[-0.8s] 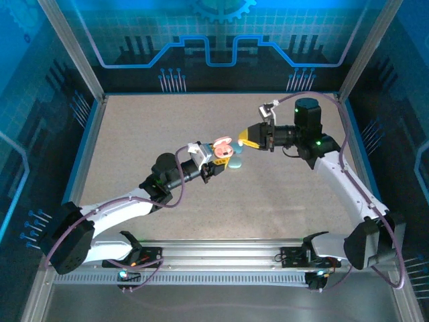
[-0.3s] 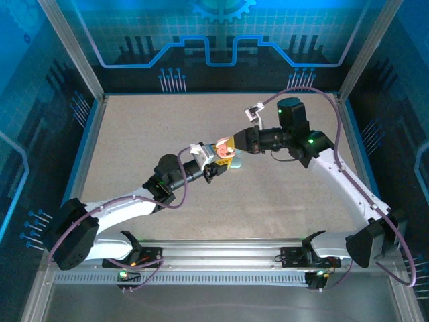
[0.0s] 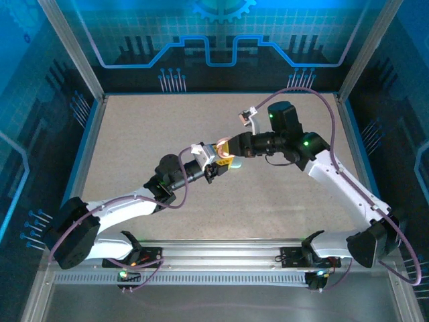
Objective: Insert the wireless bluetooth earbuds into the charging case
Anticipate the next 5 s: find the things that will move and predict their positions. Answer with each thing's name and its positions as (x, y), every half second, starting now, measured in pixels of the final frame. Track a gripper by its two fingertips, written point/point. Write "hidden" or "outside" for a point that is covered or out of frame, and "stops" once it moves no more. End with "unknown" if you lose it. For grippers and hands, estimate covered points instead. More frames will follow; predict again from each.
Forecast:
pink charging case: (225, 148) (227, 149) (227, 149) (227, 149) (228, 150) (228, 151) (230, 153) (230, 155) (232, 156) (234, 156) (236, 156)
robot's left gripper: (226, 149)/(231, 157) (227, 149)/(233, 157) (227, 150)/(233, 158) (227, 150)/(233, 158) (227, 150)/(232, 158) (228, 150)/(233, 158) (230, 153)/(234, 162) (229, 153)/(234, 162) (229, 153)/(234, 161) (229, 151)/(234, 160) (226, 151)/(234, 166)
robot's right gripper: (224, 149)/(226, 149) (221, 148)/(223, 148) (220, 150)/(224, 150) (223, 150)/(227, 150) (224, 149)/(229, 148) (236, 135)/(246, 133) (225, 133)/(237, 134) (225, 146)/(235, 146) (230, 156)/(235, 159) (231, 155)/(233, 157) (239, 155)/(242, 157)

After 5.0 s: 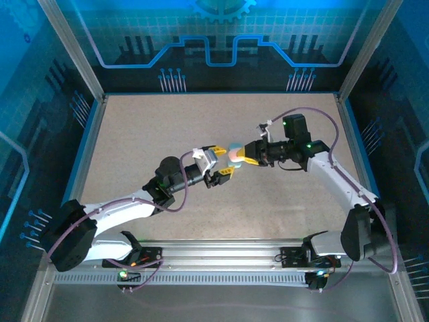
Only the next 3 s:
pink charging case: (236, 156) (238, 182) (235, 181) stops
robot's left gripper: (225, 151)/(234, 166) (212, 145)/(224, 160) (209, 146)/(223, 160) (189, 139)/(211, 153) (130, 151)/(155, 148) (134, 153)/(157, 151) (135, 150)/(158, 148)
robot's right gripper: (240, 155)/(242, 157) (238, 180)/(241, 183) (235, 178)/(242, 184) (268, 146)/(284, 150) (283, 158)/(300, 157) (274, 155)/(296, 151) (275, 153)/(297, 149)

